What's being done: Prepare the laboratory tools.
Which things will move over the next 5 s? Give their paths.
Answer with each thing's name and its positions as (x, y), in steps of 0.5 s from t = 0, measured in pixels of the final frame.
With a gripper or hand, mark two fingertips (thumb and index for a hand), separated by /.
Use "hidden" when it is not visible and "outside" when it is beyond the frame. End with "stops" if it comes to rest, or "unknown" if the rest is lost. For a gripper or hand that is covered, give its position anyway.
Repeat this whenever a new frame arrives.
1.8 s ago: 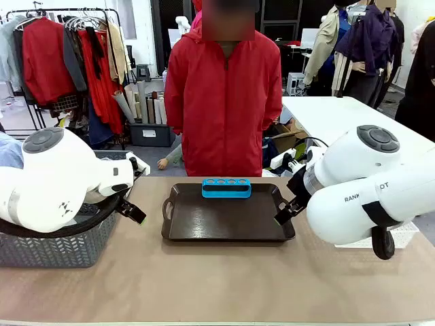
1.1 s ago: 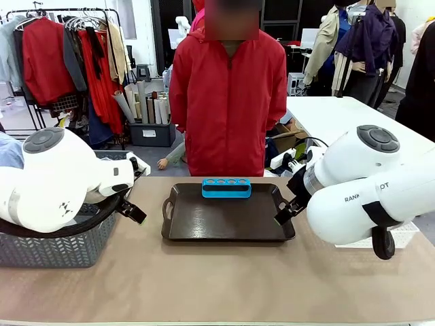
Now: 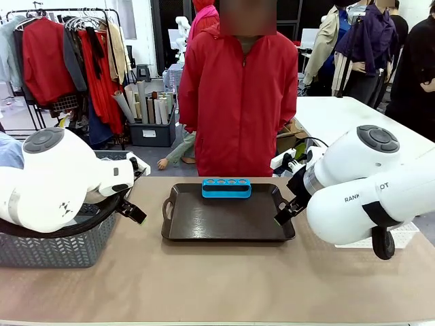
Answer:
robot's left gripper: (142, 223)/(121, 209) (145, 225)/(126, 209) (144, 217)/(125, 201) (146, 221)/(127, 204) (150, 218)/(133, 200) (151, 199)/(137, 178) (142, 192)/(130, 170) (144, 192)/(131, 170) (144, 195)/(132, 173) (143, 175)/(135, 159) (119, 133)/(115, 118)
robot's right gripper: (292, 202)/(271, 217) (302, 199)/(282, 216) (302, 199)/(282, 217) (303, 199)/(283, 217) (292, 205)/(271, 221) (289, 191)/(268, 204) (294, 172)/(273, 183) (293, 173)/(272, 184) (292, 173)/(271, 184) (284, 153)/(265, 160) (303, 119)/(290, 122)

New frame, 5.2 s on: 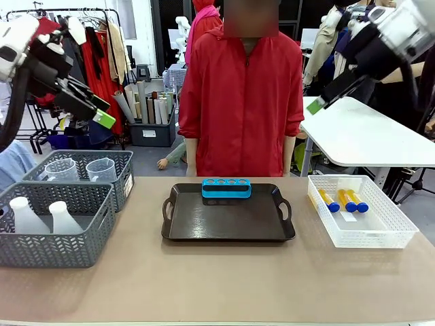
orange test tube with blue cap: (328, 200) (328, 200) (328, 200) (328, 200) (328, 200) (328, 200) (330, 200) (328, 178) (291, 111) (252, 71) (239, 22)
hand on the right: outside outside outside outside (285, 164)/(292, 170) (315, 186)/(326, 189) (328, 200)/(341, 203) (327, 176)/(340, 177) (295, 105)/(299, 97) (254, 60)/(250, 53) (243, 7)/(238, 0)
robot's left gripper: (112, 124)/(108, 109) (108, 100)/(104, 87) (103, 82)/(99, 70) (102, 84)/(98, 72) (101, 84)/(97, 72) (101, 84)/(97, 72) (101, 84)/(97, 72) (86, 112)/(74, 101) (66, 141)/(46, 132) (59, 172)/(34, 162) (60, 174)/(36, 165)
robot's right gripper: (314, 103)/(300, 106) (322, 72)/(310, 73) (330, 65)/(319, 67) (349, 68)/(341, 69) stops

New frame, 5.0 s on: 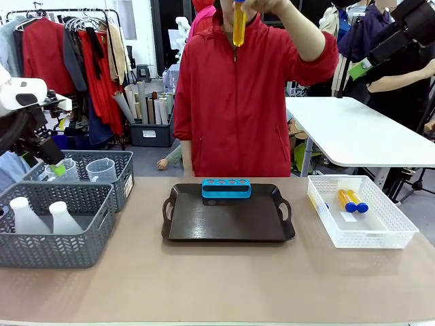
orange test tube with blue cap: (239, 22) (241, 5) (239, 35) (237, 65) (245, 143) (243, 170) (243, 181) stops
translucent white conical flask: (65, 223) (65, 223) (65, 223) (65, 223) (65, 223) (62, 224) (57, 216) (43, 187) (71, 115) (111, 92) (117, 93)
hand on the right: (243, 7)/(238, 0) outside outside (241, 59)/(238, 52) (250, 134)/(250, 130) (240, 160)/(247, 160) (238, 169)/(249, 170) (251, 154)/(267, 162) (307, 160)/(317, 167) (338, 195)/(350, 204) (338, 197)/(351, 202)
robot's left gripper: (60, 174)/(36, 165) (60, 179)/(35, 171) (64, 197)/(36, 192) (70, 212)/(41, 208) (70, 216)/(42, 212) (65, 216)/(50, 214) (61, 209)/(48, 207) (44, 166)/(30, 162) (69, 101)/(58, 95) (112, 77)/(104, 70) (110, 77)/(103, 70)

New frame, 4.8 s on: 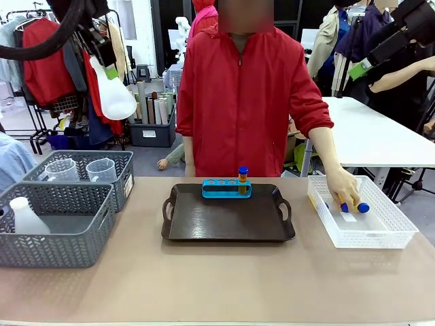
orange test tube with blue cap: (343, 201) (341, 192) (317, 136) (272, 79) (248, 41) (240, 12) (238, 3) (238, 3) (238, 3) (238, 3) (238, 8)
translucent white conical flask: (114, 91) (120, 95) (167, 111) (198, 140) (216, 156) (220, 161) (235, 176) (251, 191) (245, 198) (247, 202) (247, 203)
hand on the right: (338, 202)/(351, 208) (336, 191)/(351, 194) (317, 124)/(328, 127) (272, 66)/(273, 61) (248, 25)/(242, 18) (247, 3)/(241, 0) outside outside outside outside outside
robot's left gripper: (112, 77)/(104, 70) (120, 82)/(113, 75) (169, 101)/(166, 93) (206, 135)/(205, 128) (223, 152)/(223, 144) (224, 153)/(224, 145) (241, 169)/(241, 162) (256, 184)/(258, 177) (251, 191)/(253, 185) (253, 196)/(255, 190) (253, 191)/(257, 177)

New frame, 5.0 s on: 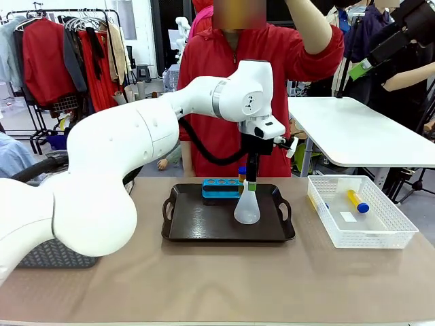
orange test tube with blue cap: (238, 8) hidden (225, 153) (232, 175) (232, 179) stops
orange test tube with blue cap: (358, 201) (358, 201) (358, 201) (358, 201) (358, 201) (358, 201) (357, 201) (348, 189) (309, 133) (268, 80) (242, 45)
hand on the right: outside (226, 49)/(221, 42) (226, 142)/(223, 139) (232, 161)/(230, 164) (242, 157)/(252, 160) (267, 157)/(281, 163) (309, 173)/(323, 181) (342, 189)/(358, 192) (310, 128)/(317, 122) (266, 73)/(269, 62) (237, 38)/(240, 25)
robot's left gripper: (253, 191)/(257, 177) (254, 169)/(257, 154) (236, 130)/(233, 115) (189, 92)/(176, 81) (141, 73)/(121, 66) (113, 75)/(86, 73) (92, 79)/(64, 80) (76, 102)/(51, 97) (75, 97)/(48, 92) (75, 105)/(49, 101) (55, 132)/(28, 128)

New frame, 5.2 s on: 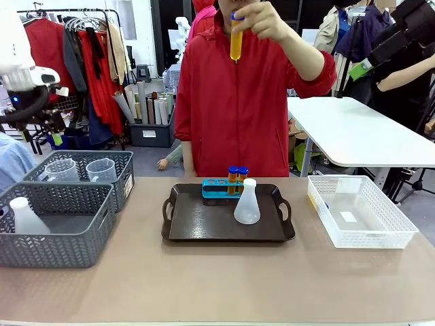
orange test tube with blue cap: (237, 36) (235, 7) hidden hidden hidden (219, 67) (216, 131) (219, 167) (222, 181) stops
clear plastic measuring cup: (63, 175) (63, 175) (63, 175) (63, 175) (63, 175) (63, 175) (65, 173) (65, 159) (61, 123) (68, 97) (71, 86)
hand on the right: (232, 29)/(235, 15) outside outside outside outside (216, 58)/(215, 48) (214, 126)/(215, 119) (218, 161)/(219, 157) (222, 165)/(227, 170) (260, 165)/(274, 174) (315, 183)/(324, 188)
robot's left gripper: (58, 145)/(31, 142) (67, 159)/(41, 158) (68, 161)/(42, 159) (65, 175)/(41, 172) (65, 180)/(40, 178) (65, 182)/(45, 180) (59, 182)/(52, 181) (56, 163)/(53, 162) (44, 122)/(40, 120) (48, 94)/(46, 91) (49, 87)/(47, 84)

